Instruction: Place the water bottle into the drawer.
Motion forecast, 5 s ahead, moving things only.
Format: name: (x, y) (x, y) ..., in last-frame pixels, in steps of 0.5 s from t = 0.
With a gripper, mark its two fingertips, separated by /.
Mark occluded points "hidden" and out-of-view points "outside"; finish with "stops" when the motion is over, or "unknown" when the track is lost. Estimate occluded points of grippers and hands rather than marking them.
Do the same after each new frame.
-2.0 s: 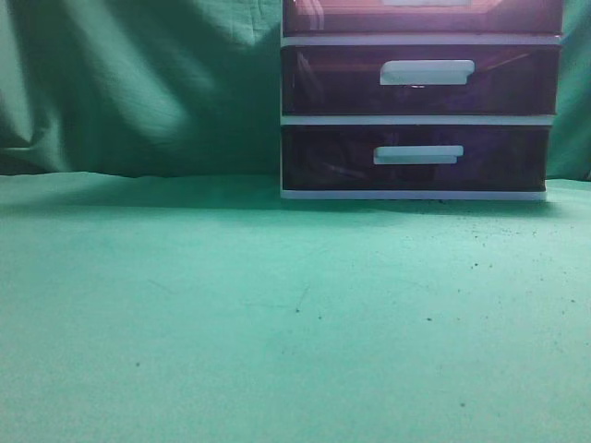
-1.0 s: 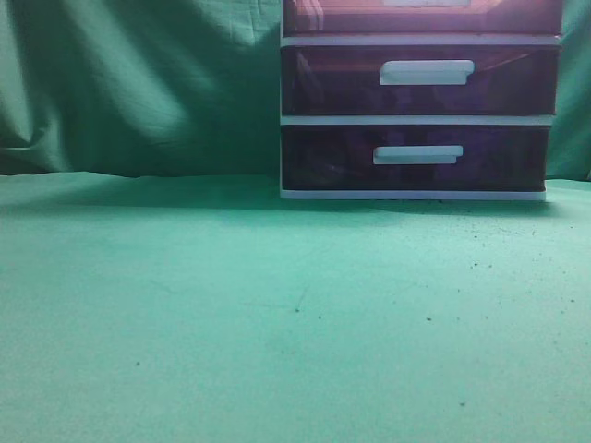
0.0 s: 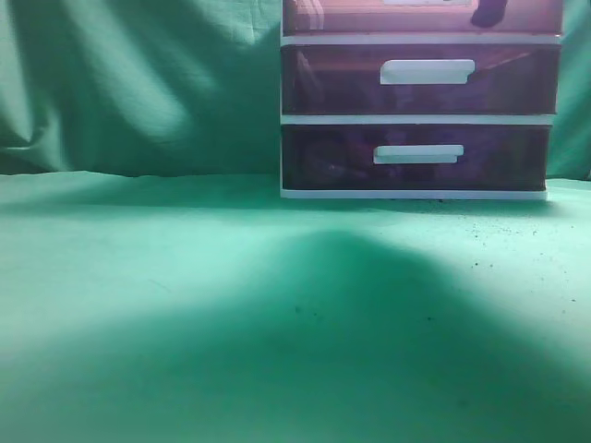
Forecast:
translucent purple drawer: (422, 17) (422, 17) (422, 17) (429, 14) (437, 13) (436, 13) (433, 13) stops
right gripper: (482, 24)/(466, 0) (460, 27)/(442, 0) (452, 40)/(429, 0) (480, 31)/(464, 0) (530, 19)/(519, 0) (540, 21)/(527, 0) (529, 22)/(517, 0) (518, 23)/(508, 0) stops

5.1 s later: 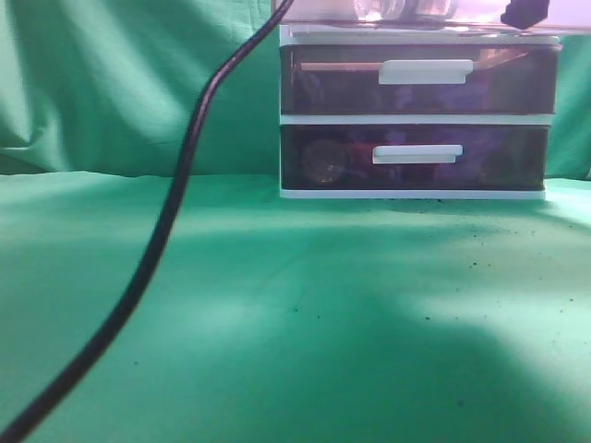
clear water bottle: (406, 6) (416, 9) (414, 10) (410, 14) (406, 18) stops
right gripper: (515, 26)/(505, 0) (520, 26)/(509, 0) (514, 24)/(501, 0) (473, 28)/(457, 0) (455, 39)/(436, 0) (452, 39)/(427, 8) (440, 37)/(406, 21) outside outside outside outside

